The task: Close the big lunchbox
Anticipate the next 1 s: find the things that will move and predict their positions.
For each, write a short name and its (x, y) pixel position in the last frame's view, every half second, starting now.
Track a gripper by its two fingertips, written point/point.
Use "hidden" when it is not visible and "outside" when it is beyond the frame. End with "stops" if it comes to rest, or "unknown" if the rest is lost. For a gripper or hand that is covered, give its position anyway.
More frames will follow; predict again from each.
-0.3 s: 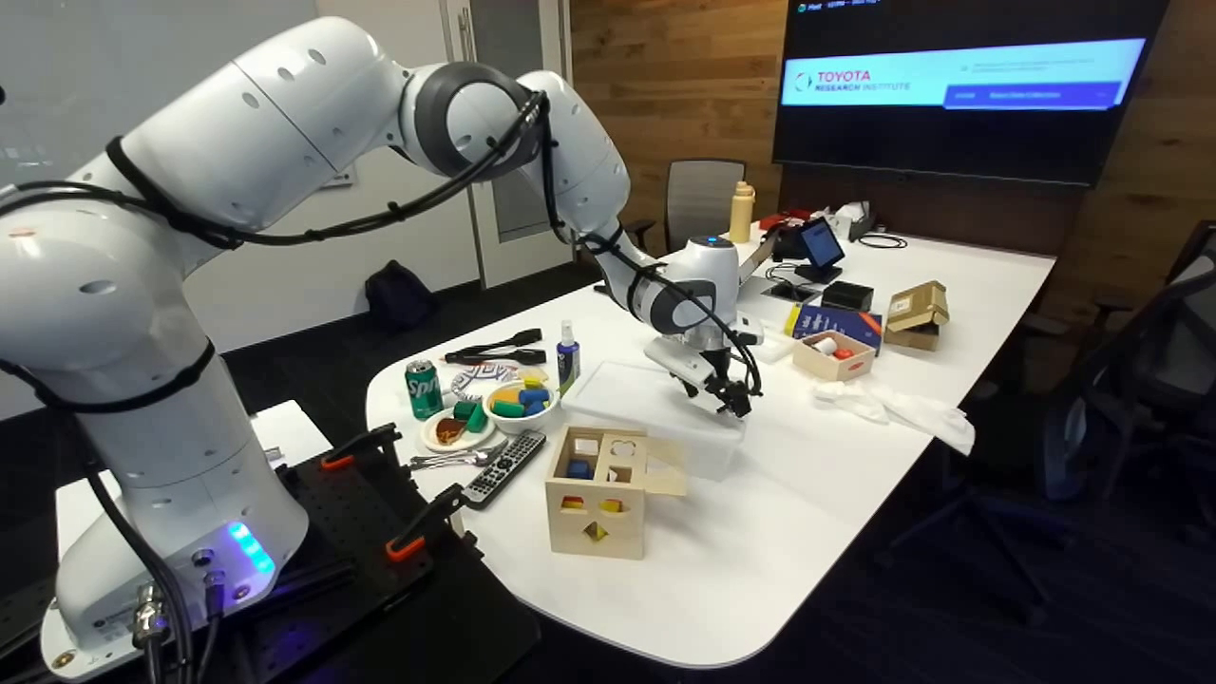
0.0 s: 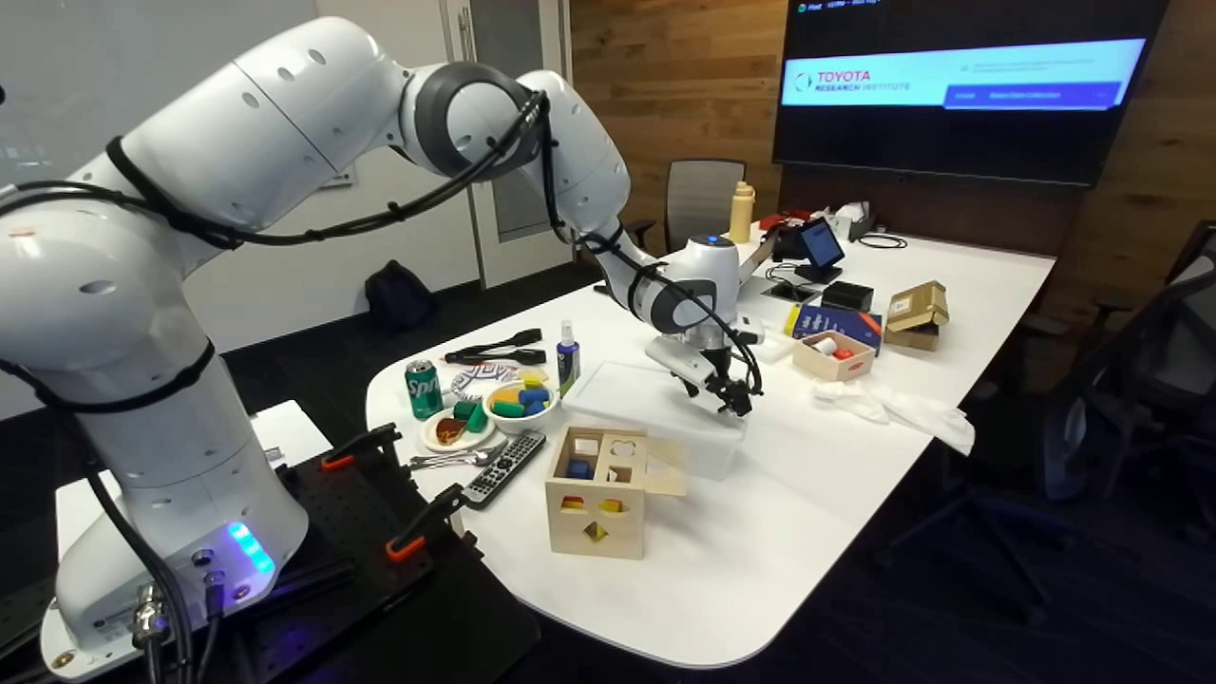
gripper: (726, 424)/(692, 403) (726, 424)/(692, 403) (726, 365)/(686, 352)

